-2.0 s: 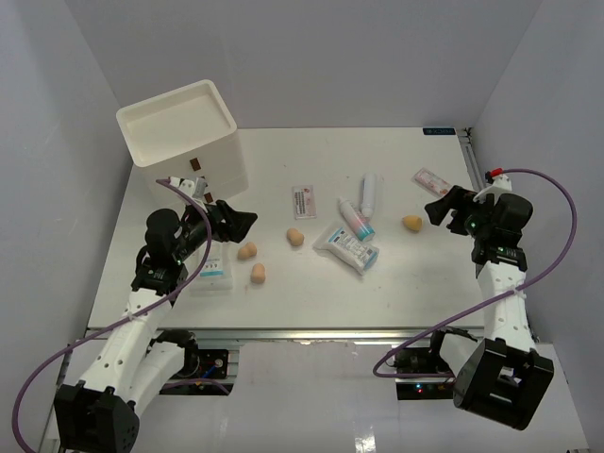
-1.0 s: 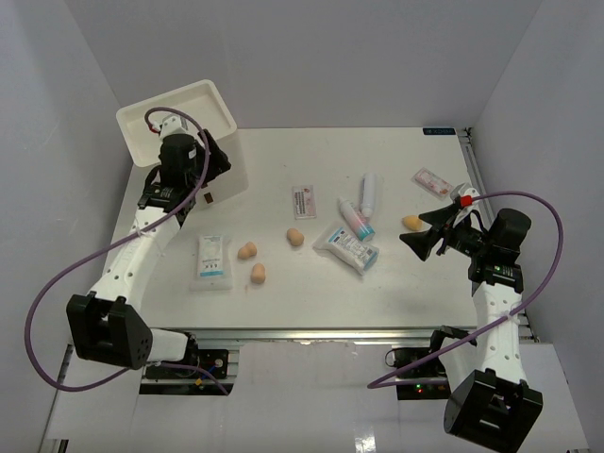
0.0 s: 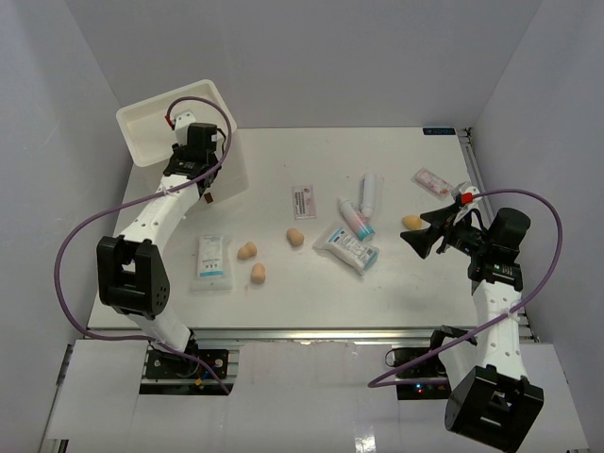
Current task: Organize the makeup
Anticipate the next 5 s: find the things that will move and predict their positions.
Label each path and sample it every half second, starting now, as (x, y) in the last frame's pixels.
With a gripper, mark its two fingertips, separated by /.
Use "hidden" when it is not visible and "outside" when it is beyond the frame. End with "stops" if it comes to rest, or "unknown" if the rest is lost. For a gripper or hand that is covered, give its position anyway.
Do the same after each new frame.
white drawer with brown tab: (186, 147) (188, 152) (198, 168) (201, 173) stops
beige gourd-shaped makeup sponge: (246, 251) (246, 251) (246, 251) (246, 251) (246, 251) (246, 251) (246, 251) (246, 251) (266, 225) (224, 159) hidden
robot's left gripper: (193, 168)/(206, 162) (200, 171)/(203, 169) (219, 195)/(221, 194) (218, 207)/(243, 198) (251, 218)/(275, 223) (262, 246)/(274, 251) (248, 243)/(262, 248) (250, 247)/(253, 248) (270, 222)/(272, 223) (223, 156)/(225, 156) (206, 158)/(232, 156)
robot's right gripper: (401, 232)/(420, 215) (401, 231)/(420, 215) (401, 231)/(420, 215) (401, 232)/(420, 215) (398, 239)/(414, 218) (396, 243)/(411, 219) (396, 243)/(411, 219) (396, 243)/(410, 220) (396, 244)/(410, 220) (396, 245)/(409, 220) (382, 250)/(392, 225)

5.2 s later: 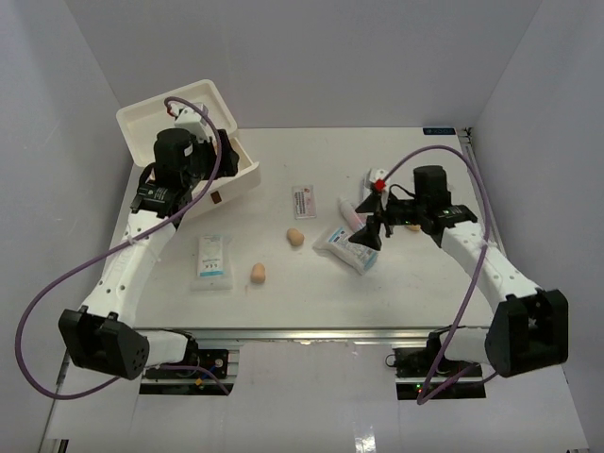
beige gourd-shaped makeup sponge: hidden (206, 158) (207, 158) (209, 160) (209, 169) (210, 178) (207, 183) (202, 187) stops
beige egg-shaped makeup sponge: (295, 237) (295, 237) (294, 233) (293, 230) hidden hidden hidden (233, 172) stops
beige makeup sponge: (258, 274) (258, 274) (258, 274) (258, 274) (258, 274) (258, 274) (258, 274) (258, 274) (257, 273) (255, 272) (256, 232)
robot's left gripper: (210, 157)/(238, 156) (228, 207)/(252, 218) (226, 213)/(251, 224) (224, 211)/(249, 223) (215, 208)/(241, 218) (212, 207)/(239, 217) (227, 213)/(251, 223) (267, 257)/(289, 261) (253, 267)/(272, 268) (254, 268)/(259, 269) (266, 221)/(270, 221)
robot's right gripper: (348, 238)/(355, 212) (296, 242)/(308, 225) (295, 239)/(297, 237) (285, 205)/(285, 204) (244, 148)/(244, 147) (224, 167)/(235, 147) (257, 174)/(265, 147) (355, 245)/(364, 223) (384, 239)/(397, 222) stops

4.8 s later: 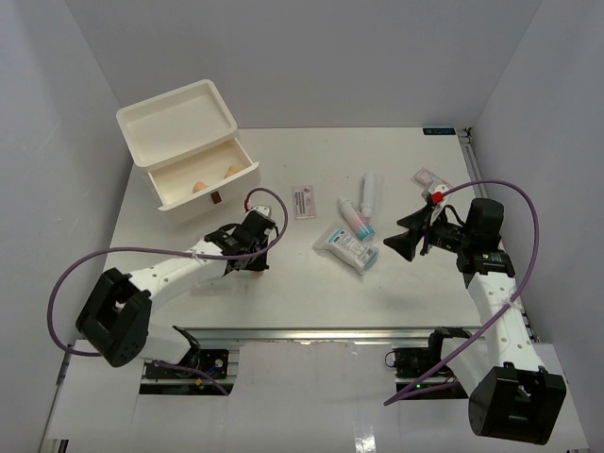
beige makeup sponge: (257, 267) (256, 179) hidden hidden (219, 149) (224, 154) (229, 162) (230, 164) (229, 166) hidden (227, 168)
yellow makeup sponge: hidden hidden hidden hidden (412, 223) (412, 223) (408, 220) (385, 200) (249, 166) (220, 177) (203, 161)
robot's left gripper: (258, 262)/(261, 262) (252, 173)/(256, 173) (211, 153)/(215, 153) (192, 165)/(221, 162) (235, 195)/(258, 202) (235, 210)/(257, 221) (233, 209)/(256, 219) (224, 206)/(249, 217) (193, 201)/(222, 206) (188, 201)/(218, 204) (202, 203)/(230, 209)
robot's right gripper: (384, 239)/(397, 222) (384, 238)/(397, 221) (384, 238)/(397, 221) (383, 239)/(397, 220) (398, 232)/(418, 222) (411, 222)/(427, 221) (412, 221)/(416, 221) (392, 200)/(392, 200) (253, 164)/(253, 164) (217, 173)/(220, 167) (228, 169)/(237, 153)

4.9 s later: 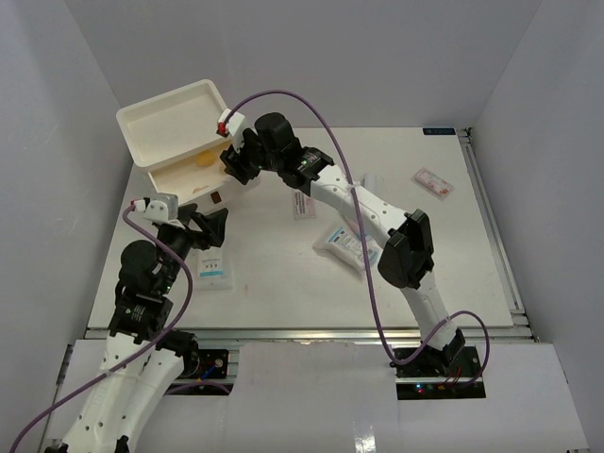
white drawer with brown tab: (201, 173) (201, 173) (201, 173) (199, 171) (189, 157) (182, 146) (180, 142) stops
beige makeup sponge: (227, 168) hidden hidden hidden (220, 142) hidden hidden hidden hidden hidden hidden
yellow makeup sponge: (206, 159) (185, 174) (170, 184) (167, 186) (158, 170) hidden hidden hidden hidden hidden hidden
robot's left gripper: (198, 203)/(227, 208) (249, 215)/(262, 220) (250, 205)/(264, 209) (220, 201)/(242, 212) (204, 182)/(231, 199) (195, 169)/(224, 183) (191, 159)/(220, 170) (194, 165)/(224, 173) (191, 186)/(214, 179) (188, 192)/(209, 183) (188, 176)/(202, 170)
robot's right gripper: (225, 170)/(234, 155) (315, 203)/(316, 193) (363, 241)/(364, 235) (363, 237)/(365, 231) (363, 238)/(365, 231) (363, 238)/(365, 232) (365, 238)/(366, 231) (367, 237)/(368, 230) stops

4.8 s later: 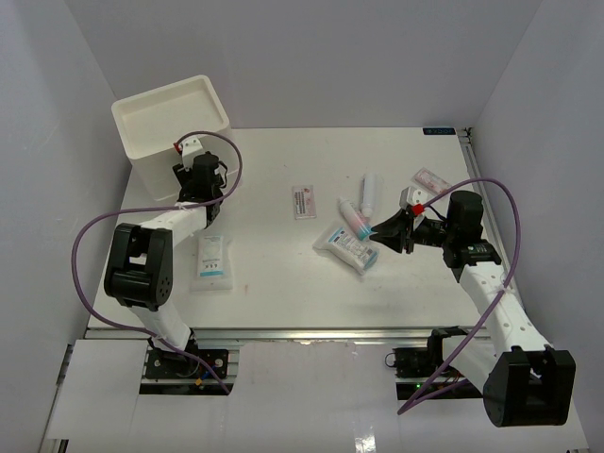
white drawer with brown tab: (186, 161) (187, 163) (189, 168) (197, 183) (200, 189) stops
robot's left gripper: (188, 180)/(206, 172) (191, 175)/(197, 173) (197, 182)/(199, 181) (209, 205)/(211, 204) (202, 208)/(229, 197) (237, 221)/(262, 224) (240, 236)/(268, 243) (238, 241)/(266, 248) stops
robot's right gripper: (369, 235)/(371, 228) (371, 234)/(373, 228) (372, 234)/(374, 227) (372, 234)/(374, 227) (372, 234)/(375, 227) (373, 234)/(375, 226) (373, 234)/(375, 225) (373, 234)/(376, 227) (359, 230)/(368, 219) (344, 205)/(355, 196) (344, 220)/(356, 210)

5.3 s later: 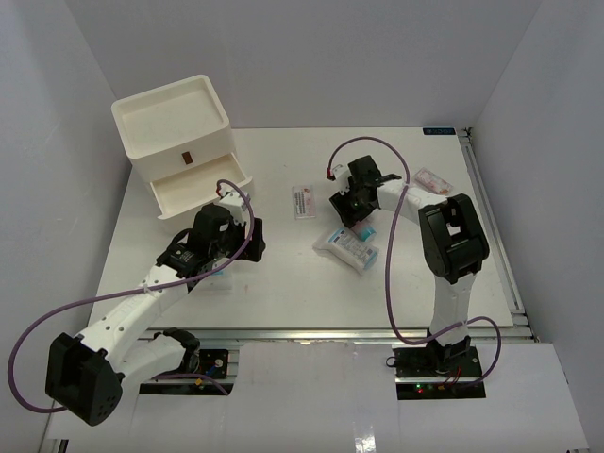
pink and teal bottle: (355, 220) (347, 205) (278, 173) hidden hidden (215, 191) hidden (215, 191) stops
robot's left gripper: (235, 238)/(264, 245) (236, 235)/(265, 243) (204, 203)/(235, 215) (185, 207)/(215, 221) (190, 211)/(219, 224) (209, 208)/(236, 220) (274, 198)/(299, 202) (350, 195)/(379, 199) (356, 193)/(382, 199) (359, 197)/(373, 201) (345, 199)/(358, 207)
robot's right gripper: (344, 225)/(356, 216) (340, 217)/(349, 208) (258, 177)/(259, 160) (206, 192)/(201, 178) (198, 179)/(194, 153) (216, 173)/(219, 135) (373, 181)/(396, 168) (418, 186)/(444, 178) stops

